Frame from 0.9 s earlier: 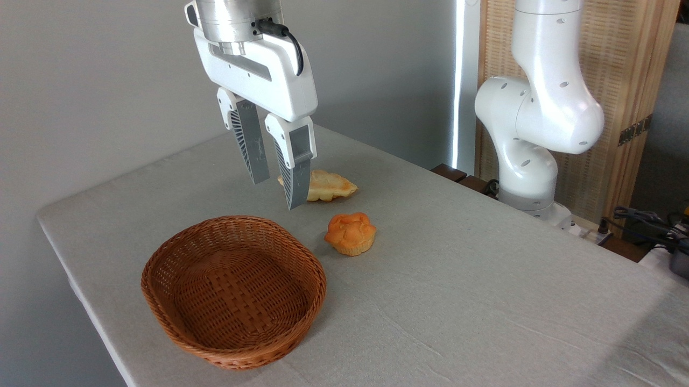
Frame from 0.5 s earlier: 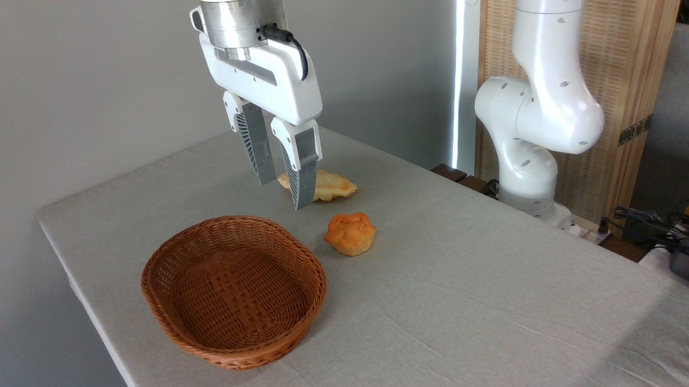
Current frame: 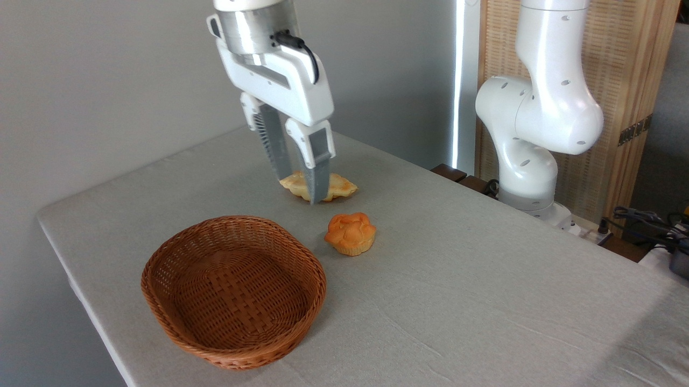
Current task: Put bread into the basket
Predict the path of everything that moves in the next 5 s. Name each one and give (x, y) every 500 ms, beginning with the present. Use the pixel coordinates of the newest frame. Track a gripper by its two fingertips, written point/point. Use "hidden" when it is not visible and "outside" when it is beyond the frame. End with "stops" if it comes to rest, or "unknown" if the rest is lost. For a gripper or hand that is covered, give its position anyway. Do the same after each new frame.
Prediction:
round orange bread bun: (351, 233) (351, 233) (351, 234) (352, 235) (353, 236) (356, 233) (338, 225) (290, 250) (257, 279) (251, 301) (253, 300)
robot gripper: (281, 181)/(313, 204) (309, 200)/(334, 222) (333, 217)/(352, 238) (337, 224)/(355, 243) (341, 229)/(357, 247) (350, 234)/(358, 242) (332, 225)/(340, 232) (287, 248)/(294, 257) (255, 264)/(264, 281) (245, 266)/(260, 294) (250, 230)/(270, 259)

